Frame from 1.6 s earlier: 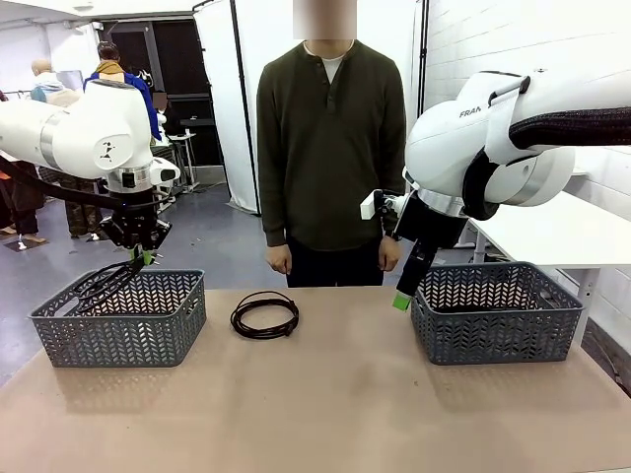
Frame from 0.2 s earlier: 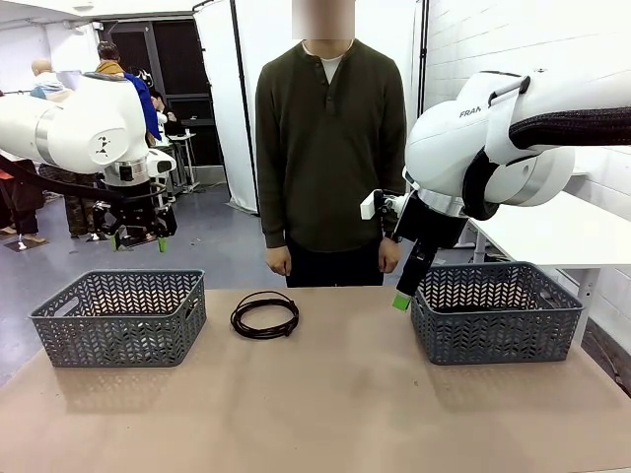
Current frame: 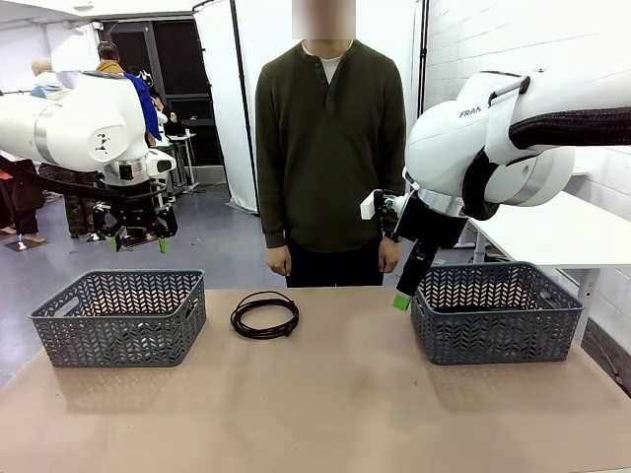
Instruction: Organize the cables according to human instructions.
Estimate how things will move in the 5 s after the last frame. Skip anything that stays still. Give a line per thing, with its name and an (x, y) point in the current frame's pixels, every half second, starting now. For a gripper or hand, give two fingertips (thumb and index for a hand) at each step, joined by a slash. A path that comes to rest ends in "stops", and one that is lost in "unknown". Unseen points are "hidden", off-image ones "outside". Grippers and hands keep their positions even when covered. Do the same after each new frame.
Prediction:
hand on the left: (289, 275)/(283, 275) (289, 275)/(284, 275) (290, 274)/(285, 274) (290, 274)/(285, 274) (289, 273)/(284, 273) (289, 273)/(284, 273) (295, 272)/(290, 272) (303, 271)/(297, 271) (311, 268)/(305, 268) (315, 267)/(310, 266) (308, 269)/(303, 268)
hand on the right: (382, 271)/(386, 272) (382, 270)/(387, 272) (382, 269)/(387, 271) (382, 269)/(387, 271) (382, 269)/(387, 270) (382, 269)/(386, 270) (418, 260)/(430, 259) (454, 252)/(473, 250) (454, 259)/(475, 258) stops
robot's left gripper: (161, 253)/(118, 252) (162, 253)/(119, 252) (175, 252)/(132, 253) (186, 265)/(146, 260) (191, 290)/(159, 278) (183, 298)/(154, 287) stops

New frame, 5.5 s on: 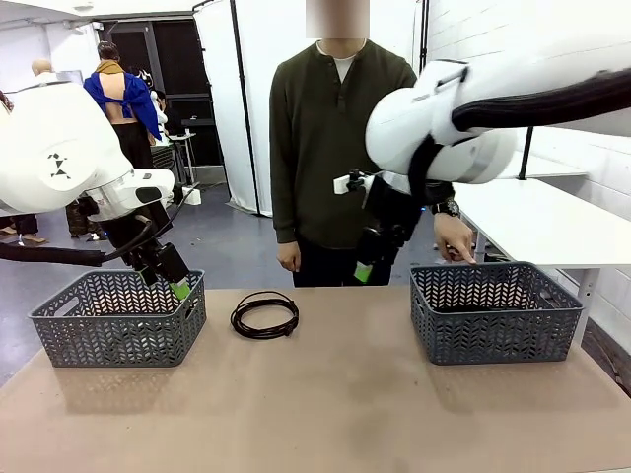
robot's right gripper: (385, 263)/(359, 278) (353, 269)/(320, 276) (342, 274)/(309, 281) (342, 272)/(309, 279) (342, 272)/(308, 279) (327, 278)/(291, 280) (315, 288)/(278, 290) (318, 304)/(282, 306) (318, 303)/(282, 306) (319, 305)/(284, 307) (315, 313)/(280, 313)

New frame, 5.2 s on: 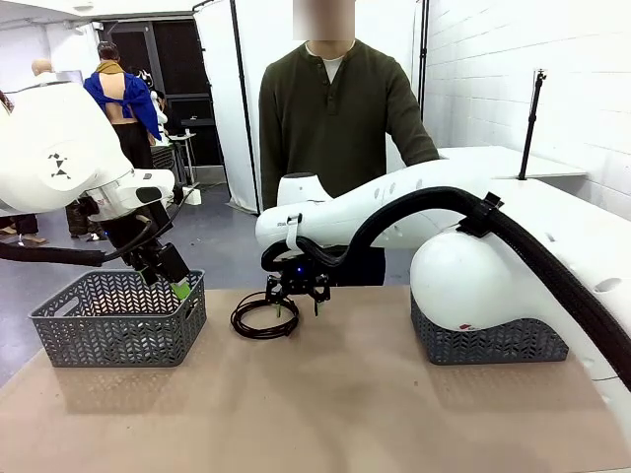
coiled black cable: (264, 316) (264, 316) (264, 316) (267, 318) (273, 319) (273, 321) (275, 316) (291, 299) (311, 280) (323, 278) (328, 277)
hand on the right: outside outside outside outside outside outside outside outside (451, 259)/(474, 262) (420, 260)/(434, 263) (387, 264)/(393, 266)
robot's right gripper: (316, 313)/(281, 314) (318, 315)/(284, 315) (321, 318)/(287, 319) (321, 321)/(290, 322) (312, 322)/(299, 323) (308, 323)/(303, 323) (310, 318)/(305, 318) (312, 289)/(308, 289) (338, 263)/(334, 265) (344, 262)/(341, 264) (345, 261)/(342, 263)

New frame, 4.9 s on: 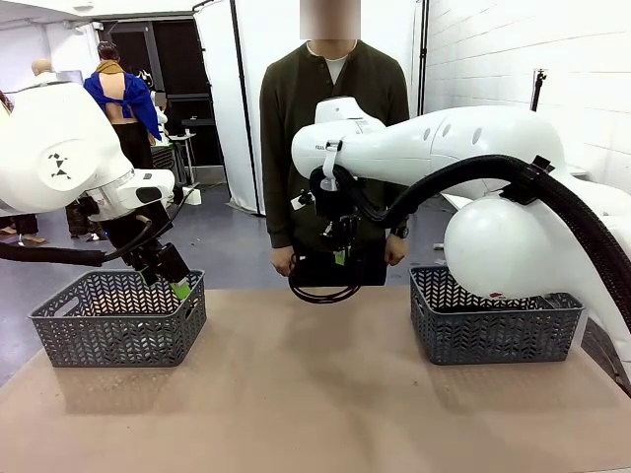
coiled black cable: (325, 279) (339, 269) (384, 265) (429, 262) (443, 264) (451, 268) (461, 273) (472, 280) (477, 292) (477, 306) (477, 316)
robot's right gripper: (345, 261)/(342, 263) (359, 250)/(357, 252) (399, 239)/(398, 241) (435, 242)/(434, 244) (450, 249)/(450, 251) (450, 248)/(450, 251) (462, 251)/(463, 254) (471, 260)/(472, 262) (466, 262)/(467, 264) (468, 262)/(470, 266) (470, 255)/(476, 267)

